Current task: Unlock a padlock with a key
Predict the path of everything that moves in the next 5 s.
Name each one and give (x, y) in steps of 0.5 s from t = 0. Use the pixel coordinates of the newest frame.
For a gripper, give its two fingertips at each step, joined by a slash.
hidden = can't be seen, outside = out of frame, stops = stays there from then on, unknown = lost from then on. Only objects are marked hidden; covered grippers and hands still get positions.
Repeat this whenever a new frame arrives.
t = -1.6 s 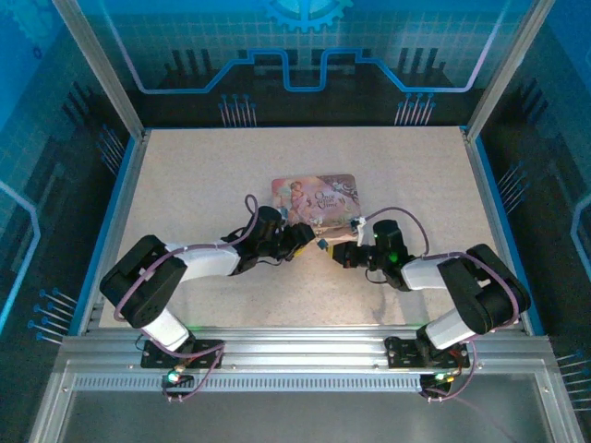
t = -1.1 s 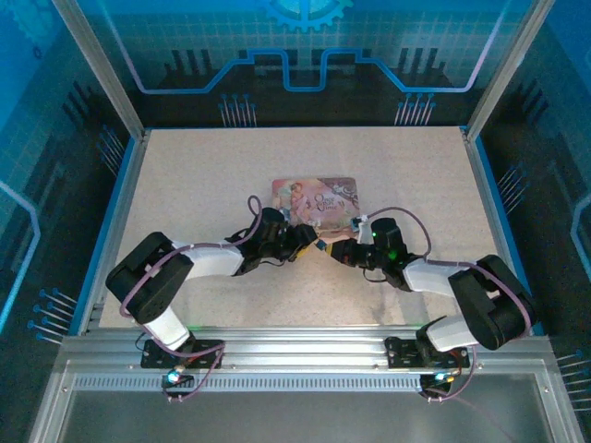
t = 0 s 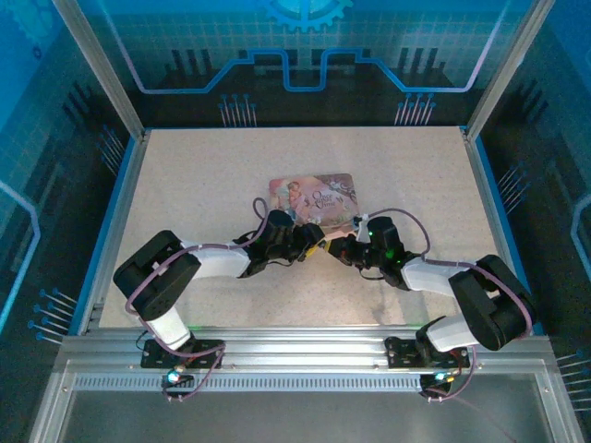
pink illustrated tin box: (314, 205) (312, 203) (310, 202) (309, 201) (309, 201) (309, 201) (307, 204) (298, 210) stops
small blue padlock: (320, 243) (320, 240) (320, 238) (319, 235) (316, 234) (316, 234) (313, 235) (306, 240) stops
small silver key: (326, 246) (326, 245) (326, 243) (323, 242) (314, 243) (314, 243) (313, 244) (308, 249) hidden hidden hidden
robot's left gripper: (318, 240)/(325, 231) (318, 238)/(324, 229) (320, 233)/(321, 232) (324, 232)/(324, 231) (307, 240)/(310, 235) (287, 246)/(297, 238) (278, 252)/(292, 245) (279, 250)/(294, 246) (289, 250)/(304, 246) (292, 246)/(306, 244) (296, 244)/(310, 242)
robot's right gripper: (328, 246)/(328, 246) (327, 242)/(328, 243) (327, 235)/(328, 236) (327, 241)/(332, 244) (334, 238)/(344, 242) (323, 200)/(341, 199) (321, 204)/(340, 202) (310, 217)/(329, 215) (312, 217)/(331, 215) (322, 224)/(341, 221) (317, 219)/(335, 214)

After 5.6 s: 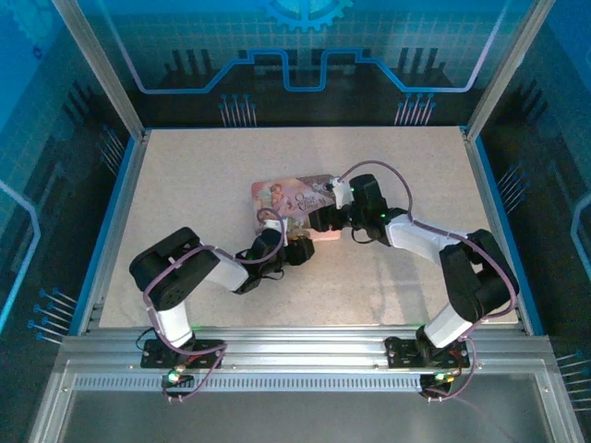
robot's right gripper: (312, 215)/(328, 210) (311, 214)/(327, 210) (310, 214)/(327, 210) (313, 218)/(329, 212) (323, 243)/(337, 236) (322, 260)/(332, 253) (319, 256)/(328, 249) (316, 254)/(323, 247) (314, 250)/(320, 243) (316, 245)/(320, 241) (319, 242)/(319, 242)

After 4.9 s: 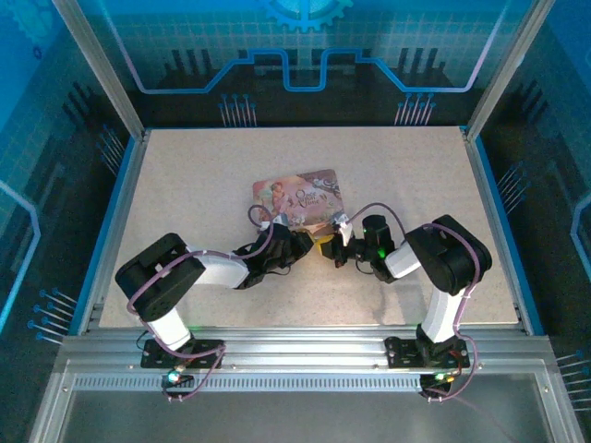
pink illustrated tin box: (298, 206) (300, 208) (299, 213) (298, 215) (297, 216) (296, 216) (296, 216) (296, 220) stops
small blue padlock: (306, 237) (310, 240) (308, 246) (305, 249) (303, 250) (302, 250) (304, 252) (299, 255) (292, 256) stops
small silver key: (315, 242) (318, 245) (315, 251) (312, 254) (310, 255) (308, 255) (309, 257) (303, 259) (297, 259) hidden hidden
robot's left gripper: (309, 238)/(311, 236) (307, 241)/(316, 234) (300, 249)/(311, 240) (296, 250)/(304, 240) (298, 250)/(304, 242) (299, 245)/(300, 242) (298, 245)/(299, 243) (293, 247)/(294, 245) stops
robot's right gripper: (318, 242)/(319, 242) (319, 245)/(319, 245) (319, 251)/(319, 251) (315, 252)/(315, 252) (313, 251)/(313, 251) (310, 252)/(311, 252) (318, 250)/(329, 247) (319, 270)/(335, 247) (311, 273)/(321, 253) (299, 265)/(306, 253) (301, 256)/(302, 254)

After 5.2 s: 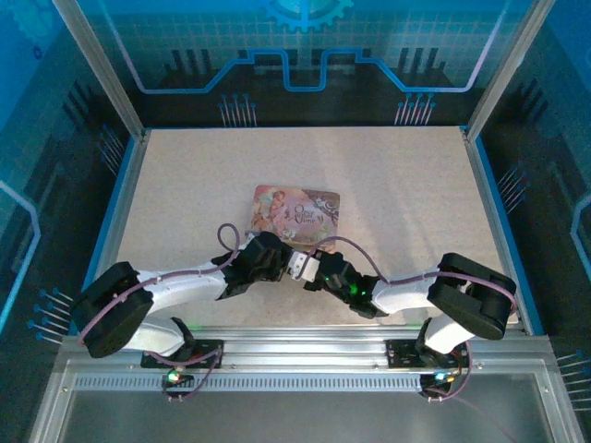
robot's left gripper: (290, 248)/(291, 245) (290, 247)/(291, 245) (291, 248)/(292, 245) (291, 249)/(292, 246) (290, 246)/(291, 244) (293, 245)/(294, 242) (292, 249)/(296, 239) (274, 253)/(284, 236) (251, 242)/(265, 224) (227, 221)/(248, 206) (239, 223)/(257, 214)
robot's right gripper: (301, 254)/(302, 254) (300, 257)/(303, 251) (303, 260)/(307, 254) (305, 257)/(305, 257) (304, 254)/(304, 254) (306, 252)/(306, 252) (306, 250)/(306, 250) (311, 253)/(311, 253) (312, 258)/(313, 259) (308, 255)/(318, 257) (307, 248)/(320, 247)

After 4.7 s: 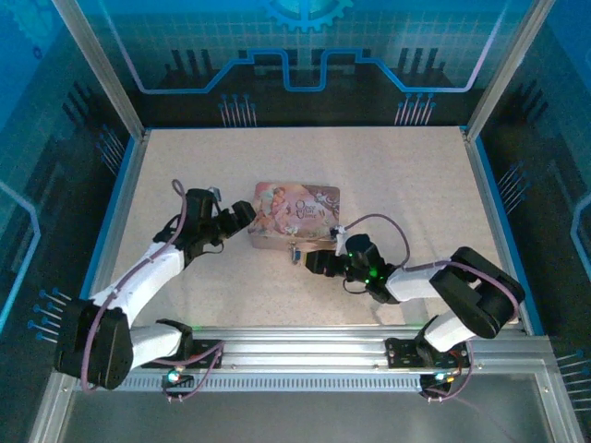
small blue padlock: (295, 254) (295, 253) (295, 245) (298, 242) stops
small silver key: (295, 262) (294, 261) (292, 252) (294, 248) (295, 247) (295, 247) (296, 248) stops
robot's left gripper: (228, 222)/(250, 208) (240, 224)/(257, 216) (247, 224)/(260, 217) (252, 233)/(265, 225) (252, 235)/(265, 227) (256, 238)/(268, 230) (260, 240)/(272, 232) stops
robot's right gripper: (308, 253)/(318, 254) (308, 247)/(321, 246) (311, 236)/(324, 236) (314, 229)/(326, 228) (311, 239)/(322, 237) (308, 240)/(317, 237) (305, 237)/(313, 234) (304, 238)/(310, 235) (305, 238)/(309, 236) (308, 237)/(309, 237) (310, 237)/(310, 237)

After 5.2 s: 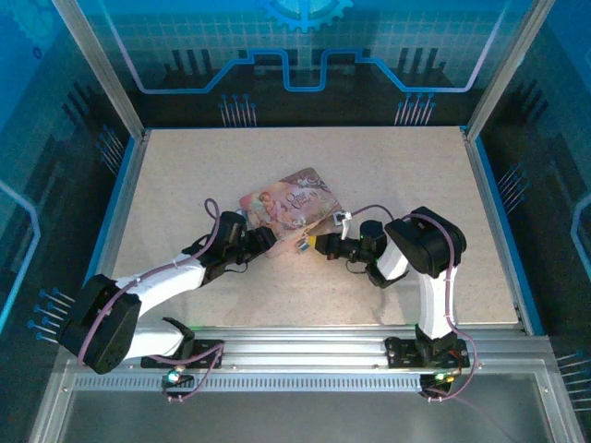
small blue padlock: (303, 244) (307, 240) (314, 239) (319, 242) (326, 260) (336, 280) stops
small silver key: (299, 251) (302, 247) (308, 246) (313, 249) (321, 268) (332, 289) (333, 291) stops
robot's left gripper: (260, 240)/(272, 233) (260, 240)/(272, 233) (257, 244)/(273, 235) (241, 242)/(262, 233) (227, 242)/(253, 235) (225, 243)/(254, 236) (223, 245)/(252, 237) (219, 244)/(247, 235) (193, 222)/(225, 214) (195, 203)/(229, 203) (196, 199)/(229, 201)
robot's right gripper: (312, 236)/(312, 236) (316, 233)/(317, 233) (324, 231)/(325, 231) (329, 233)/(329, 233) (333, 252)/(333, 252) (344, 274)/(344, 274) (340, 275)/(344, 274) (344, 261)/(358, 260) (372, 229)/(401, 228) (392, 214)/(426, 214) (383, 209)/(413, 207)

